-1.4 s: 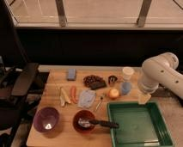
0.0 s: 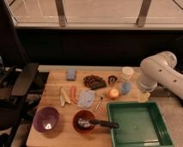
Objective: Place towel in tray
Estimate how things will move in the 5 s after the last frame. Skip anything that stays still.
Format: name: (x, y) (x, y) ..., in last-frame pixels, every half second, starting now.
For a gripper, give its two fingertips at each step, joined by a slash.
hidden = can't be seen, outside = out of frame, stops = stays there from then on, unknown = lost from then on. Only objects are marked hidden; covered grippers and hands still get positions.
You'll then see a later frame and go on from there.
robot's right gripper: (139, 104)/(133, 87) (122, 98)/(115, 82) (118, 97)/(111, 81) (110, 97)/(103, 82) (96, 99)/(89, 86) (94, 99)/(87, 85) (97, 92)/(89, 78) (96, 91)/(89, 77) (97, 91)/(89, 77) (93, 94)/(86, 81) (90, 98)/(82, 85)

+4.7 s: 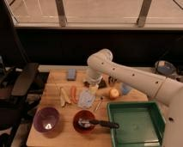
light blue towel: (87, 99) (87, 99) (87, 99) (87, 99) (89, 98) (93, 95) (98, 92) (112, 94) (126, 108) (134, 119) (133, 122)
robot's right gripper: (91, 96)/(83, 83) (89, 100)/(82, 87) (88, 105)/(81, 93) (90, 109)/(84, 97) (89, 109)/(84, 100) (88, 103)/(87, 102) (93, 92)/(93, 91) (110, 95)/(109, 94) (124, 111)/(124, 110) (132, 129)/(132, 118) (129, 133)/(130, 114)

